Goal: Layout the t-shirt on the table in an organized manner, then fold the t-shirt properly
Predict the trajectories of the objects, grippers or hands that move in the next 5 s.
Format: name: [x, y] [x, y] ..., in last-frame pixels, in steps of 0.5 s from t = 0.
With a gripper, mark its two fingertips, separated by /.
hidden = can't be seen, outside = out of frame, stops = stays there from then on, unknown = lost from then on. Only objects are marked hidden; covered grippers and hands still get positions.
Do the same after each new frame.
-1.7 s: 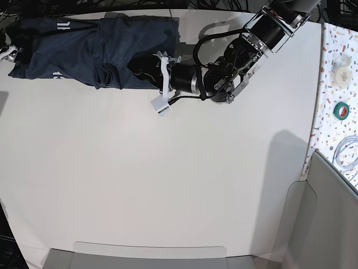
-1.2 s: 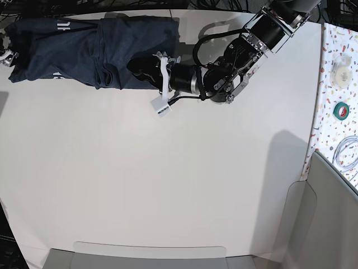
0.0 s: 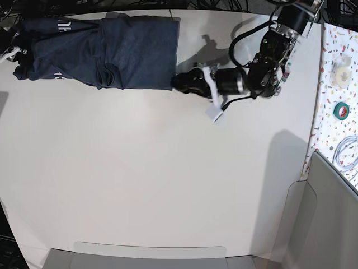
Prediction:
navy t-shirt with white lettering: [100, 52] [114, 54] [128, 56] [143, 59] [154, 64] [164, 69] [168, 72] [168, 75] [165, 77] stops
robot's left gripper: [169, 86]/[166, 83] [211, 52]/[211, 52] [206, 48]/[206, 48] [206, 47]/[206, 47] [205, 56]/[205, 56] stops
robot's right gripper: [38, 56]/[36, 56] [41, 58]/[39, 58] [51, 72]/[49, 72] [108, 82]/[106, 83] [160, 82]/[158, 83] [172, 86]/[170, 87] [180, 87]/[178, 89] [187, 90]/[186, 93] [191, 84]/[190, 86] [199, 84]/[190, 102] [171, 128]/[164, 135]

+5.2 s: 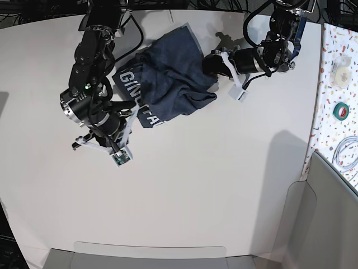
navy t-shirt with white lettering: [164, 77] [164, 77] [165, 77] [165, 78] [163, 79] [163, 80] [163, 80] [163, 92] [165, 101] [166, 104] [166, 104]
robot's left gripper: [203, 56]/[203, 56] [203, 57]/[203, 57] [203, 57]/[203, 57] [203, 62]/[203, 62] [223, 65]/[223, 65] [220, 59]/[220, 59] [207, 76]/[207, 76] [185, 104]/[185, 104] [186, 153]/[186, 153] [235, 129]/[235, 129] [236, 100]/[235, 100]
robot's right gripper: [124, 136]/[124, 136] [136, 112]/[136, 112] [187, 86]/[187, 86] [159, 113]/[159, 113] [82, 112]/[82, 112] [96, 87]/[96, 87] [102, 74]/[102, 74] [157, 57]/[157, 57] [160, 74]/[160, 74] [186, 72]/[186, 72] [142, 113]/[142, 113]

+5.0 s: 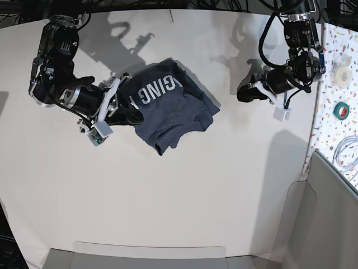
navy t-shirt with white lettering: [166, 104] [167, 103] [167, 103] [166, 102] [166, 101] [167, 100] [167, 100] [167, 101] [167, 103] [116, 111] [59, 99]
robot's left gripper: [236, 99]/[236, 99] [230, 109]/[230, 109] [195, 100]/[195, 100] [160, 96]/[160, 96] [156, 92]/[156, 92] [175, 88]/[174, 88] [191, 84]/[191, 84] [217, 99]/[217, 99] [244, 104]/[244, 104] [243, 101]/[243, 101] [242, 97]/[242, 97]
robot's right gripper: [144, 114]/[144, 114] [146, 91]/[146, 91] [143, 99]/[143, 99] [120, 104]/[120, 104] [124, 105]/[124, 105] [127, 97]/[127, 97] [122, 105]/[122, 105] [137, 118]/[137, 118] [156, 102]/[156, 102] [108, 112]/[108, 112] [20, 92]/[20, 92]

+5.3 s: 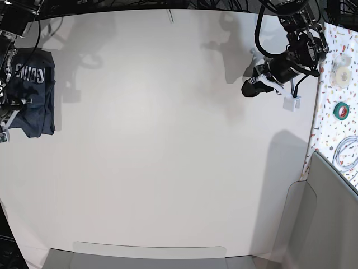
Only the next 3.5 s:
robot's left gripper: [242, 94]/[241, 94] [242, 94]/[242, 94] [269, 120]/[269, 120] [311, 111]/[311, 111] [295, 59]/[295, 59] outside outside [245, 9]/[245, 9]
robot's right gripper: [10, 110]/[10, 110] [26, 131]/[26, 131] [51, 132]/[51, 132] [63, 89]/[63, 89] [85, 24]/[85, 24] outside outside [143, 9]/[143, 9]

